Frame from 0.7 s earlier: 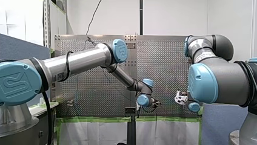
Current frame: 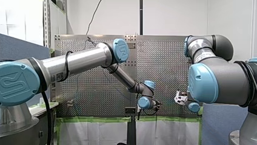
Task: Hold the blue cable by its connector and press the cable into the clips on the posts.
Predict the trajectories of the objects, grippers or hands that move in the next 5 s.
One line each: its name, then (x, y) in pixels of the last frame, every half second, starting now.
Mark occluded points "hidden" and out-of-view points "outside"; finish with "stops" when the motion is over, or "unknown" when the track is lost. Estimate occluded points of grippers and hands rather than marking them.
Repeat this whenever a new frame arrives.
robot's left gripper: (158, 107) (159, 105) (160, 105) (161, 105) (160, 102) (152, 92) (150, 85) (149, 80) (147, 74) (145, 70) (142, 66)

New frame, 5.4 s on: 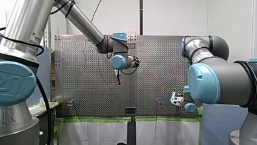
blue cable: (119, 97) (119, 97) (119, 97) (119, 97) (119, 97) (120, 96) (121, 93) (122, 91) stops
robot's left gripper: (137, 61) (132, 54) (128, 62) (124, 78) (117, 87) (108, 96) (110, 96) stops
robot's right gripper: (178, 97) (178, 97) (178, 97) (179, 97) (179, 96) (180, 91) (178, 83) (177, 80) stops

